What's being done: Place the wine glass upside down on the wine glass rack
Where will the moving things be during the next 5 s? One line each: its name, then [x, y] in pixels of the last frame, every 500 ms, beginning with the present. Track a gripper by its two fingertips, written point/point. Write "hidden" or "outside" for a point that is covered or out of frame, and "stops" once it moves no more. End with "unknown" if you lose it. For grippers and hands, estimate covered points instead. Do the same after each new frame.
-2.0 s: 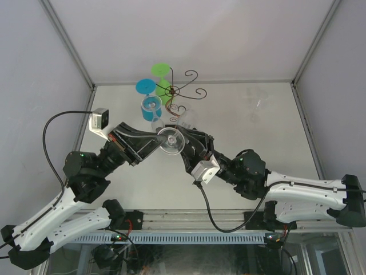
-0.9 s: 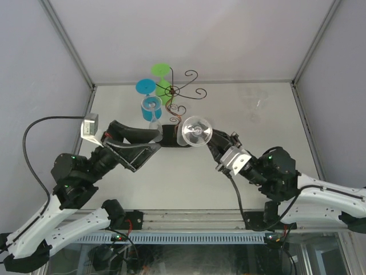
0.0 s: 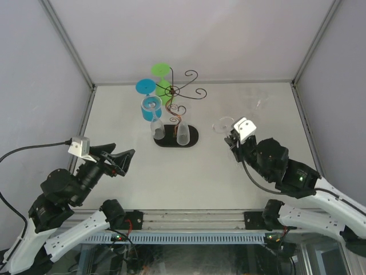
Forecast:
clear champagne flute: [229, 139] [234, 144] [228, 143] [224, 132] [220, 122] [215, 115] [209, 109] [204, 103] [200, 104] [197, 106] [194, 107]
robot's left gripper: [115, 144]/[133, 149] [115, 143]/[133, 144] [111, 147]/[129, 149] [112, 153]/[130, 155] stops
robot's right gripper: [227, 137]/[228, 136] [230, 135]/[231, 134] [225, 134]/[225, 134] [222, 122]/[223, 121] [218, 113]/[219, 112] [212, 102]/[213, 101] [205, 97]/[206, 96] [201, 95]/[202, 94] [198, 96]/[199, 96] [194, 98]/[194, 98] [191, 100]/[191, 99]

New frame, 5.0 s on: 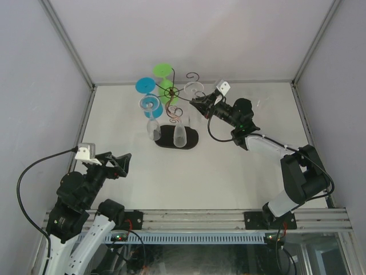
clear champagne flute: [194, 107] [193, 110] [194, 112] [198, 112] stops
robot's right gripper: [191, 100]/[191, 100] [189, 104]/[190, 103] [190, 107]/[190, 106] [195, 106]/[196, 105] [200, 103]/[201, 102] [202, 102]/[202, 102] [201, 104]/[201, 104] [199, 106]/[202, 103] [201, 109]/[207, 102] [212, 118]/[220, 110] [209, 90]/[218, 80]

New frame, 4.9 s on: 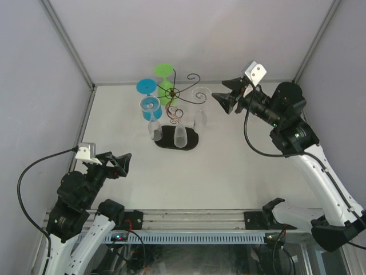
clear champagne flute: [200, 111] [199, 111] [200, 111] [201, 111] [200, 111] [199, 112] [198, 114] [197, 118] [197, 119] [197, 118] [193, 114]
blue wine glass: [150, 100] [150, 100] [150, 100] [150, 100] [150, 100] [150, 99] [150, 96] [158, 90] [164, 85] [163, 84] [158, 85]
green wine glass: [166, 85] [166, 85] [166, 85] [166, 85] [166, 85] [167, 84] [171, 83] [181, 81] [188, 80] [187, 80] [183, 79]
clear champagne flute: [153, 117] [153, 117] [153, 117] [153, 117] [153, 117] [153, 117] [150, 115] [153, 107] [155, 102] [154, 102] [151, 104]
ribbed clear flute: [179, 127] [179, 127] [179, 127] [180, 128] [176, 124] [175, 124] [175, 127] [173, 123] [171, 123] [170, 122] [168, 118]
robot's right gripper: [212, 93]/[221, 83] [179, 88]/[186, 80] [168, 95]/[178, 80] [164, 98]/[172, 79] [163, 100]/[170, 84] [164, 97]/[169, 87] [165, 95]/[171, 86] [169, 91]/[177, 84] [173, 88]/[182, 82] [170, 88]/[179, 82] [165, 88]/[174, 81]

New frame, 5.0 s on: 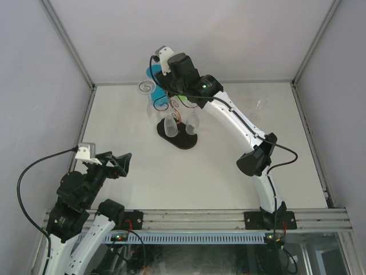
robot's right gripper: [164, 88]/[174, 81] [157, 90]/[170, 80] [156, 86]/[169, 74] [164, 87]/[177, 74] [194, 80]/[208, 71] [231, 93]/[247, 90] [222, 109]/[235, 106] [212, 110]/[222, 108] [217, 87]/[221, 87] [205, 79]/[209, 81] [204, 79]/[206, 81]

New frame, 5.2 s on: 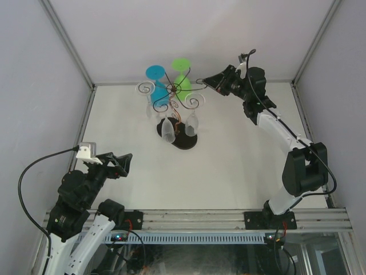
clear champagne flute: [193, 116] [192, 120] [193, 121] [194, 124] [194, 125] [193, 121] [192, 118] [193, 119] [194, 120] [194, 121] [193, 118]
wire wine glass rack: [176, 109] [174, 111] [179, 110] [183, 111] stops
blue wine glass: [158, 86] [156, 88] [166, 84] [173, 83] stops
green wine glass: [182, 79] [181, 81] [191, 82] [199, 84] [200, 84] [199, 83] stops
clear champagne flute: [150, 104] [147, 106] [154, 100] [158, 97] stops
robot's right gripper: [203, 81]/[204, 82] [202, 83]/[202, 84] [208, 88]/[209, 88] [217, 92]/[217, 93] [217, 93]/[218, 93] [214, 90]/[215, 90] [213, 84]/[217, 88] [227, 83]/[237, 87] [246, 100]/[266, 105] [250, 106]/[270, 111] [250, 103]/[268, 109]

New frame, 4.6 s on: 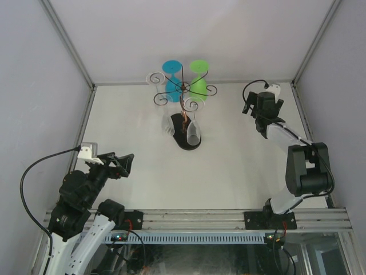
clear wine glass: [256, 104] [256, 104] [256, 104] [256, 104] [259, 105] [258, 114] [244, 134] [239, 143] [237, 145] [231, 146] [226, 147]
robot's left gripper: [115, 153]/[132, 154] [115, 153]/[132, 154] [115, 153]/[132, 154] [115, 153]/[132, 154] [115, 153]/[132, 154] [113, 153]/[133, 154] [115, 153]/[134, 154] [145, 157]/[161, 164] [173, 156]/[188, 164] [189, 159]/[201, 165] [195, 160]/[203, 164]
robot's right gripper: [249, 106]/[268, 112] [251, 99]/[269, 105] [252, 98]/[269, 103] [254, 99]/[268, 103] [255, 101]/[269, 104] [255, 102]/[271, 106] [229, 129]/[246, 127] [228, 140]/[245, 137] [225, 145]/[241, 143] [217, 144]/[230, 140] [212, 145]/[224, 141]

